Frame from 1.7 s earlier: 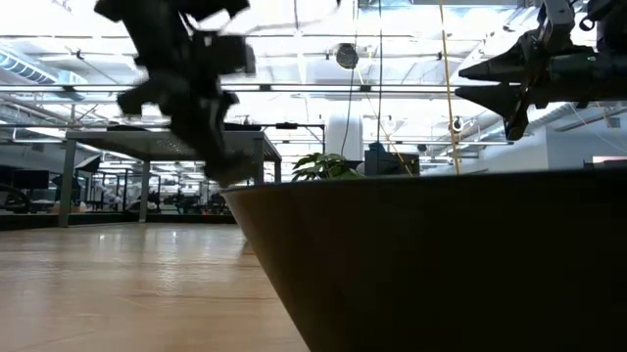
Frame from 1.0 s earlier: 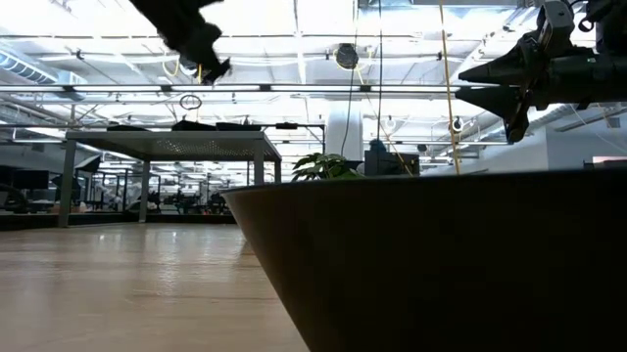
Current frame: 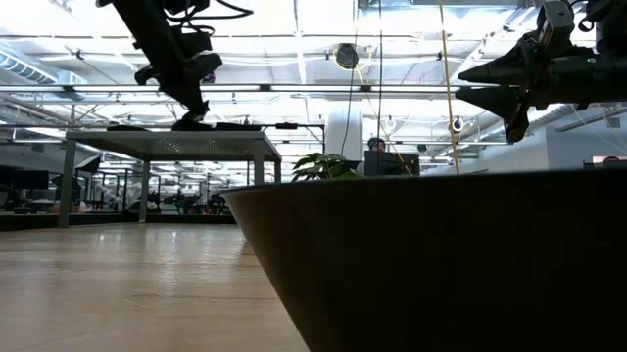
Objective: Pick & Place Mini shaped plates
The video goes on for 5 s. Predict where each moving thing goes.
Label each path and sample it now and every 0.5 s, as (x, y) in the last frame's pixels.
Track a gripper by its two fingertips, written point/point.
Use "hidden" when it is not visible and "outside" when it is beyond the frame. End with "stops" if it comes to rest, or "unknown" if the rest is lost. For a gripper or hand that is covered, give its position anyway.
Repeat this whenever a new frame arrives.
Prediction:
robot's left gripper: (204, 113)/(205, 113) (209, 109)/(210, 109) (203, 111)/(203, 111) (197, 110)/(198, 110) (198, 114)/(199, 114) (201, 112)/(205, 114) (231, 56)/(238, 52) (259, 28)/(265, 18) (293, 47)/(291, 38) (285, 169)/(266, 177) (282, 210)/(264, 225)

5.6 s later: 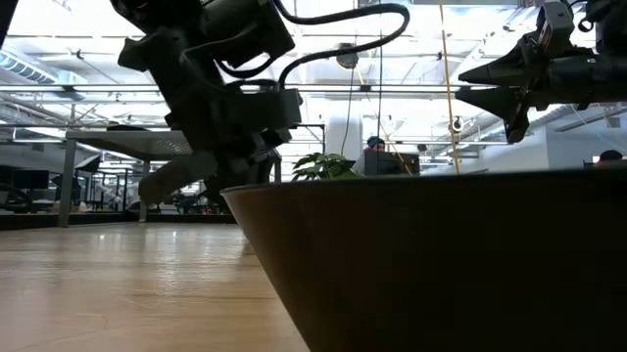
small black round dish: hidden (364, 65) (299, 55) (262, 86) (232, 113) (233, 121) (236, 126) stops
robot's left gripper: (276, 232)/(275, 233) (368, 73)/(368, 73) (309, 52)/(309, 52) (254, 97)/(254, 97) (239, 117)/(239, 117) (236, 120)/(238, 121) (259, 96)/(267, 97) (300, 58)/(310, 53) outside outside outside
robot's right gripper: (462, 81)/(460, 96) (461, 83)/(460, 97) (459, 91)/(458, 105) (459, 96)/(458, 109) (459, 96)/(458, 109) (459, 96)/(458, 109) (459, 96)/(458, 109) (459, 96)/(458, 109) (459, 95)/(458, 108) (458, 88)/(457, 102) (472, 20)/(464, 40)

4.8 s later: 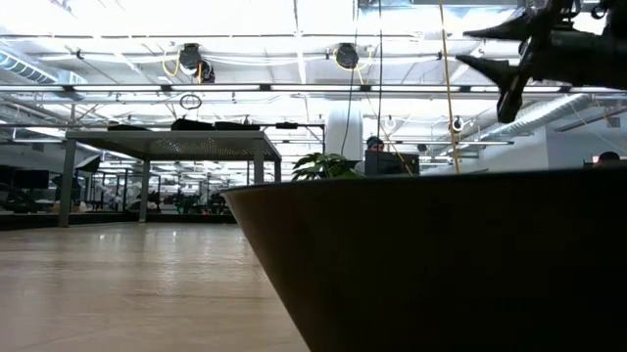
small black round dish: (451, 262) (451, 262) (451, 262) (451, 262) (449, 259) (438, 244) (418, 204) (385, 126) (352, 48) (281, 50) (247, 76)
robot's left gripper: outside (331, 30)/outside (294, 174)/(345, 114) (308, 182)/(374, 118) (304, 244)/(386, 181) (313, 306)/(383, 266) (365, 250)/(369, 246) (403, 87)/(405, 84) (357, 45)/(357, 45) (272, 52)/(273, 52) (240, 75)/(240, 74)

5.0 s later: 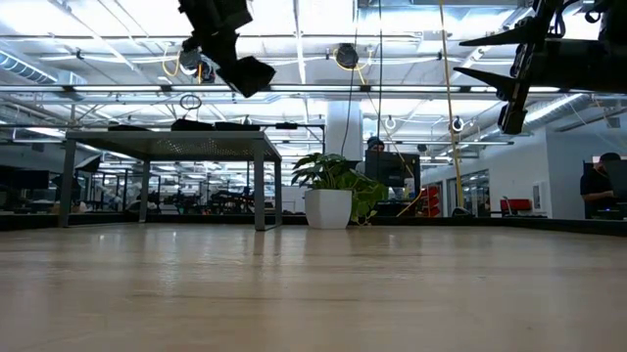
small black square dish: (192, 125) (192, 125) (192, 125) (192, 125) (192, 125) (192, 125) (184, 125) (179, 125) stops
small black round dish: (247, 76) (229, 95) (227, 112) (227, 122) (228, 123) (227, 123) (230, 116) (230, 111) (228, 116) (227, 124) (227, 125)
robot's left gripper: (240, 75)/(240, 74) (225, 93)/(225, 93) (228, 109)/(229, 109) (230, 107)/(234, 106) (222, 117)/(231, 116) (224, 125)/(229, 124) (231, 118)/(231, 118) (235, 109)/(235, 109) (233, 111)/(233, 110) (246, 97)/(247, 95) (272, 57)/(278, 47)

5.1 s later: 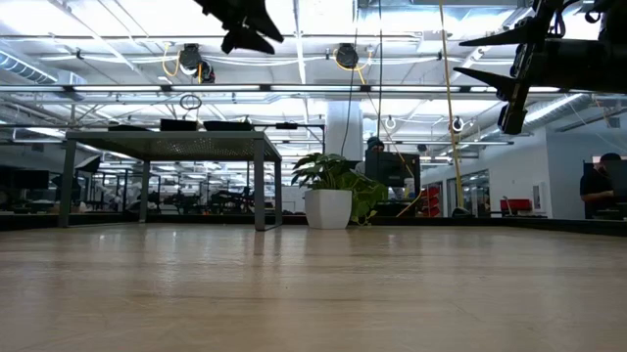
robot's left gripper: (275, 53)/(281, 41) (301, 12)/outside outside outside outside outside outside outside outside outside outside
robot's right gripper: (462, 48)/(458, 68) (462, 48)/(458, 68) (462, 48)/(458, 67) (462, 48)/(458, 67) (461, 51)/(458, 70) (461, 58)/(458, 76) (468, 51)/(463, 72) outside outside outside outside

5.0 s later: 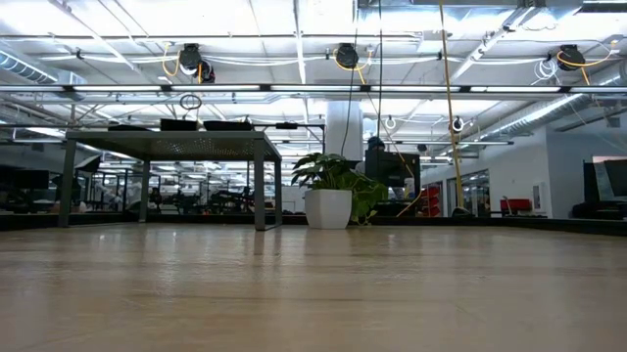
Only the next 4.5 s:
shallow black leaf-shaped dish: hidden hidden hidden (345, 213) (284, 223) stops
robot's right gripper: outside outside (543, 198)/(542, 198) (331, 199)/(331, 199) (296, 209)/(297, 210) (307, 133)/(313, 143) (378, 37)/(380, 49) (441, 36)/(441, 48) (465, 45)/(463, 59) (467, 92)/(466, 103)

